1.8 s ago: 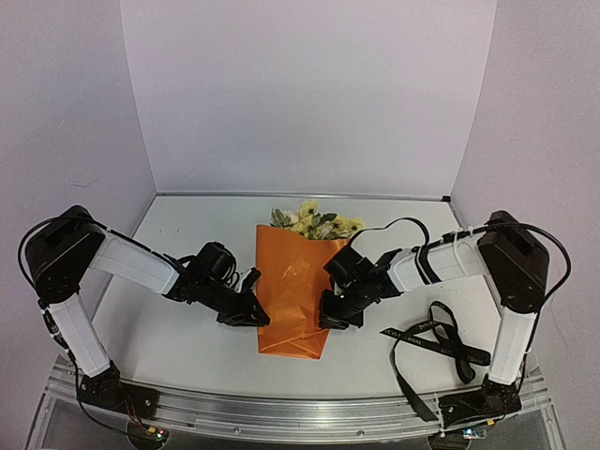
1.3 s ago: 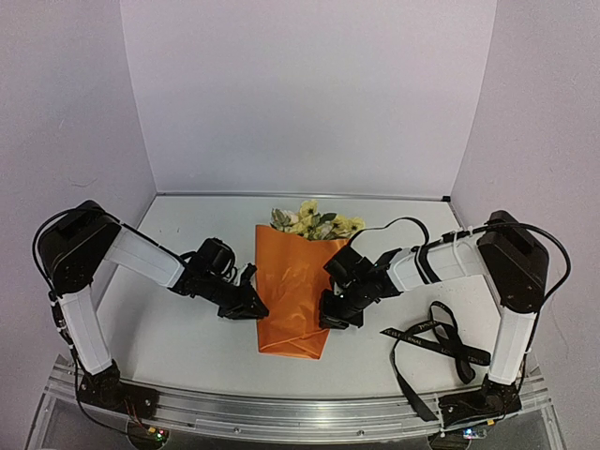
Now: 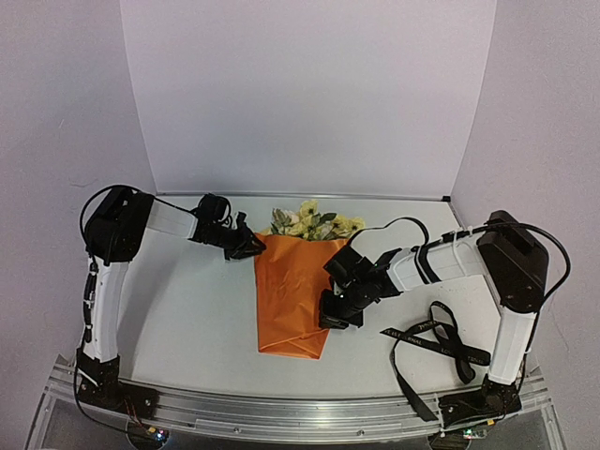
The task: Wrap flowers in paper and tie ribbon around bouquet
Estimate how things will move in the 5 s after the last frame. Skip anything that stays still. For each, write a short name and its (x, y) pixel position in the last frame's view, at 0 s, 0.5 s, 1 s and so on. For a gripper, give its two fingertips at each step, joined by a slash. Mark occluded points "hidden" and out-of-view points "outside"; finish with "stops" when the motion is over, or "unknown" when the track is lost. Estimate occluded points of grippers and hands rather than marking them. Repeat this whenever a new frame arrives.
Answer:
black printed ribbon: (434, 352) (434, 352) (434, 352) (434, 352) (434, 352) (434, 352) (433, 351) (429, 347) (412, 342) (380, 337) (376, 336)
robot's left gripper: (260, 251)/(264, 248) (254, 235)/(259, 231) (240, 226)/(247, 218) (252, 284)/(261, 279) (255, 308)/(266, 303) (255, 310)/(267, 306) (250, 307)/(263, 303) (254, 289)/(268, 286) (271, 274)/(284, 276) (285, 287)/(299, 297) (291, 293)/(297, 297)
robot's right gripper: (321, 325)/(322, 325) (320, 325)/(322, 325) (321, 321)/(327, 323) (326, 306)/(342, 309) (333, 315)/(353, 318) (359, 325)/(380, 326) (385, 355)/(407, 351) (393, 364)/(394, 364) (331, 295)/(332, 295) (295, 283)/(296, 283) (286, 283)/(288, 284)

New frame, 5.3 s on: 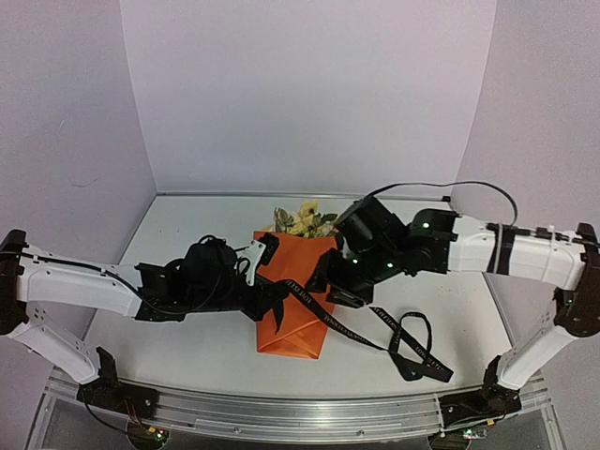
black printed ribbon: (373, 335) (358, 338) (353, 339) (346, 330) (324, 263) (304, 257) (290, 322) (285, 340) stops
robot's left gripper: (287, 293)/(287, 293) (269, 292)/(269, 292) (265, 300)/(265, 300) (250, 286)/(250, 287) (199, 210)/(200, 210) (170, 191)/(170, 191) (161, 231)/(162, 231) (165, 238)/(166, 238) (159, 246)/(160, 246) stops
robot's right gripper: (307, 288)/(328, 297) (397, 318)/(423, 316) (384, 324)/(406, 324) (399, 322)/(399, 322) (464, 256)/(464, 257) (471, 218)/(476, 220) (413, 286)/(435, 295) (413, 320)/(431, 326) (412, 316)/(424, 325) (402, 311)/(418, 323) (422, 313)/(436, 324)

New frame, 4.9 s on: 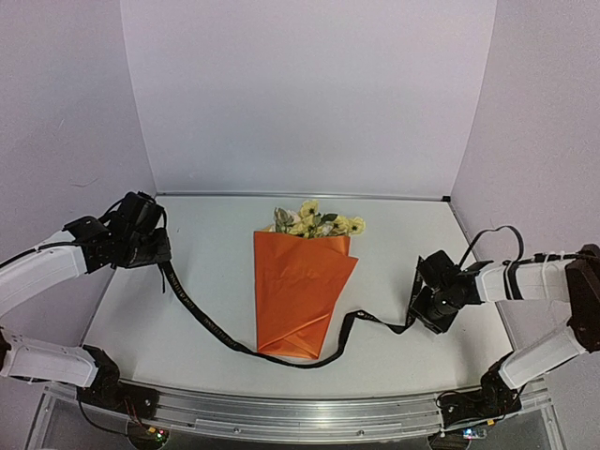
black printed ribbon: (284, 340) (289, 340) (294, 340) (287, 329) (280, 317) (284, 312) (288, 307) (291, 306) (290, 314) (290, 322) (289, 328)
robot's left gripper: (158, 248)/(158, 248) (156, 248)/(156, 248) (143, 256)/(143, 255) (108, 276)/(109, 276) (99, 280)/(99, 280) (99, 280)/(99, 280) (103, 283)/(103, 283) (103, 283)/(103, 283) (103, 283)/(103, 282) (99, 285)/(100, 284) (99, 287)/(99, 287)
robot's right gripper: (414, 313)/(427, 324) (438, 312)/(458, 328) (451, 304)/(468, 326) (464, 300)/(477, 324) (473, 298)/(486, 321) (479, 300)/(490, 324) (449, 313)/(464, 328) (443, 323)/(458, 336) (447, 324)/(451, 327) (475, 317)/(476, 317) (475, 308)/(492, 325)

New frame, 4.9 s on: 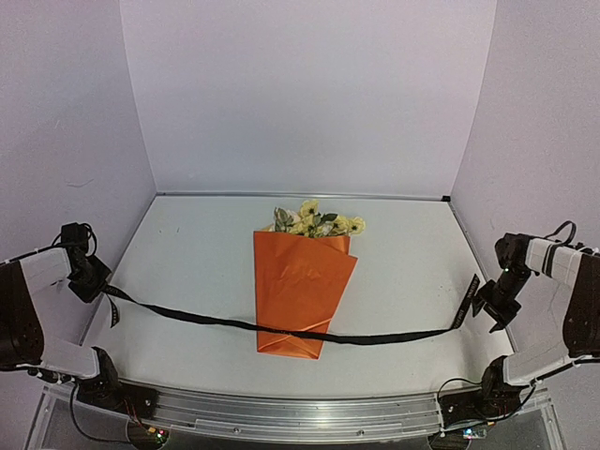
bunch of yellow flowers: (314, 225) (314, 225) (314, 225) (314, 225) (315, 225) (314, 222) (310, 217) (313, 218) (317, 220) (320, 222) (326, 226)
black printed ribbon: (290, 328) (288, 329) (288, 329) (288, 329) (288, 329) (288, 332) (288, 339) stops
robot's left gripper: (99, 287)/(99, 287) (91, 298)/(110, 275) (104, 252)/(131, 231) (201, 288)/(219, 281) (237, 309)/(252, 306) (251, 323)/(261, 324) (249, 332)/(257, 332) (240, 314)/(253, 314) (238, 319)/(247, 319) (244, 344)/(252, 345) (260, 333)/(268, 333)
robot's right gripper: (475, 315)/(491, 330) (442, 293)/(465, 309) (360, 279)/(393, 291) (318, 294)/(349, 305) (309, 294)/(329, 306) (318, 301)/(323, 303) (317, 288)/(318, 289) (323, 292)/(323, 292) (325, 285)/(325, 286) (327, 289)/(328, 290) (327, 293)/(327, 294)

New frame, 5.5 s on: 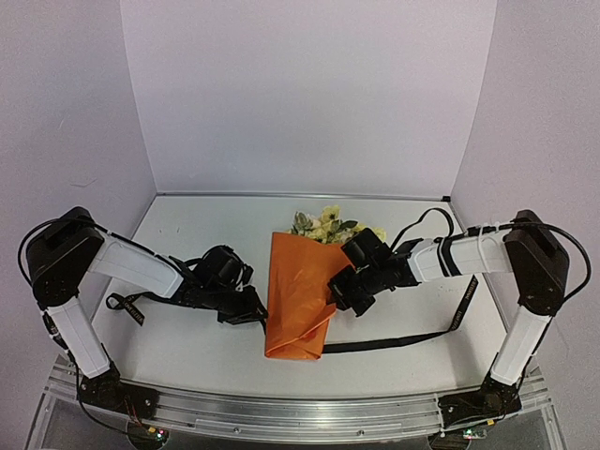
black printed ribbon: (292, 334) (292, 334) (292, 334) (292, 334) (292, 334) (293, 333) (294, 324) (296, 307) (296, 298) (289, 296) (277, 294)
robot's left gripper: (258, 318)/(266, 316) (240, 317)/(253, 313) (185, 299)/(203, 289) (160, 307)/(177, 293) (140, 295)/(154, 279) (138, 289)/(145, 280) (143, 280)/(143, 280) (145, 260)/(146, 260) (150, 257)/(150, 257) (158, 248)/(158, 248) (164, 244)/(164, 243)
robot's right gripper: (329, 303)/(329, 304) (335, 296)/(360, 317) (409, 328)/(438, 344) (424, 324)/(447, 343) (421, 320)/(441, 339) (422, 316)/(438, 332) (430, 320)/(430, 321) (432, 302)/(433, 303) (431, 299)/(432, 299) (410, 277)/(410, 277) (363, 275)/(363, 275)

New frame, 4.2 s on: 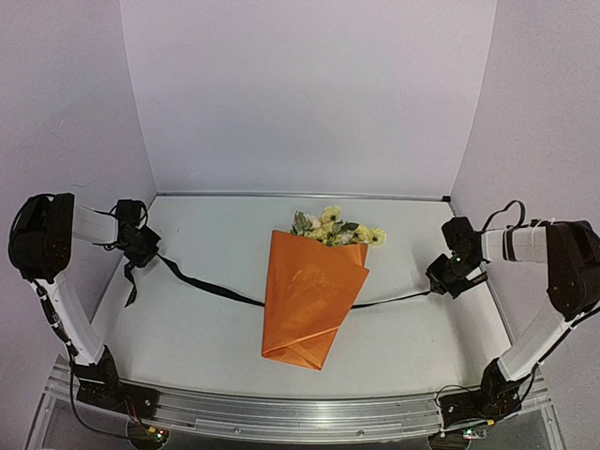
orange wrapping paper: (309, 294) (308, 294) (305, 294) (301, 292) (296, 291) (302, 293) stops
bunch of yellow flowers: (334, 232) (334, 232) (331, 231) (326, 228) stops
black printed ribbon: (296, 297) (283, 295) (281, 293) (288, 291) (294, 289) (299, 290) (288, 292) (277, 281) (292, 268) (320, 280) (337, 294)
robot's left gripper: (155, 252)/(155, 252) (160, 248)/(160, 247) (161, 242)/(161, 242) (169, 243)/(170, 242) (248, 264)/(248, 264) (268, 284)/(268, 284) (195, 244)/(196, 244) (143, 223)/(143, 222) (180, 213)/(180, 213) (376, 285)/(376, 286) (368, 290)/(368, 290)
robot's right gripper: (432, 289)/(433, 289) (381, 277)/(382, 278) (355, 275)/(355, 275) (342, 272)/(343, 272) (346, 284)/(347, 284) (346, 287)/(346, 288) (389, 282)/(390, 282) (423, 262)/(424, 262) (423, 259)/(423, 259) (413, 279)/(413, 279) (403, 264)/(403, 264)

